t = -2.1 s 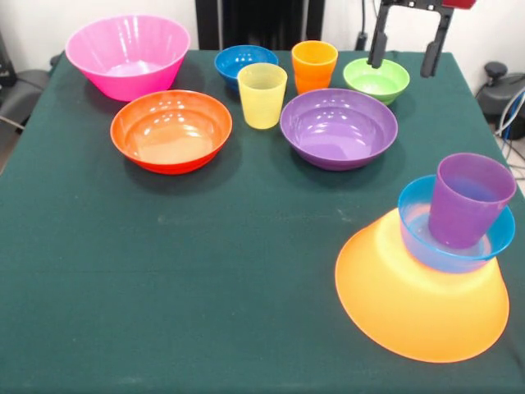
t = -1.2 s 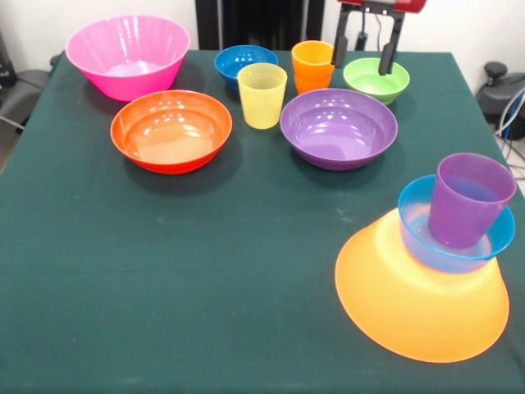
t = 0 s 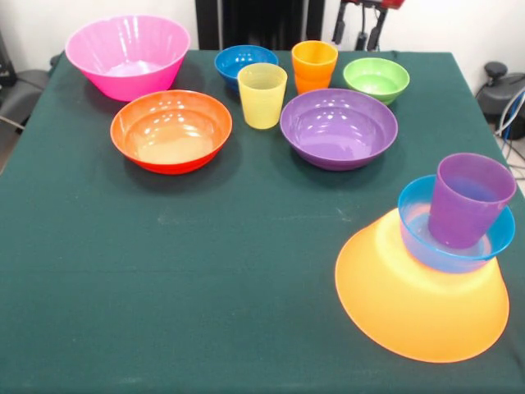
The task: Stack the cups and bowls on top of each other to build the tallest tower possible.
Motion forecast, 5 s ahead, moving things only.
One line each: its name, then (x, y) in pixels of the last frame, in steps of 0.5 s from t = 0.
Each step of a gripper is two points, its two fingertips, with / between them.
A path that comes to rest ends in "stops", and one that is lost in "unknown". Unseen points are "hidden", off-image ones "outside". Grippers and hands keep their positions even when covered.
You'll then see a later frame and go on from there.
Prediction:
green bowl: (377, 80) (377, 80) (377, 80) (382, 80) (389, 79) stops
robot gripper: (336, 43)/(371, 51) (355, 51)/(388, 57) (369, 63)/(401, 69) (370, 74)/(401, 80) (375, 76)/(407, 82) (384, 77)/(417, 83) (389, 77)/(423, 83) (391, 79)/(425, 85) (393, 84)/(427, 91) (389, 82)/(423, 90) (386, 81)/(420, 90)

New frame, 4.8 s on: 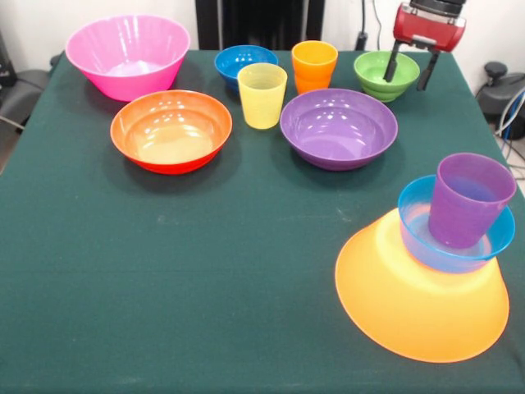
green bowl: (386, 76) (386, 76) (386, 75) (385, 70) (382, 66) (375, 62) (369, 62) (369, 62) (367, 62) (358, 59) (349, 55)
robot gripper: (387, 81)/(421, 89) (383, 82)/(417, 91) (381, 85)/(414, 94) (383, 90)/(416, 99) (387, 88)/(420, 98) (390, 77)/(422, 87) (385, 68)/(417, 79) (379, 66)/(410, 77) (370, 64)/(401, 76) (363, 62)/(385, 72) (363, 60)/(375, 66)

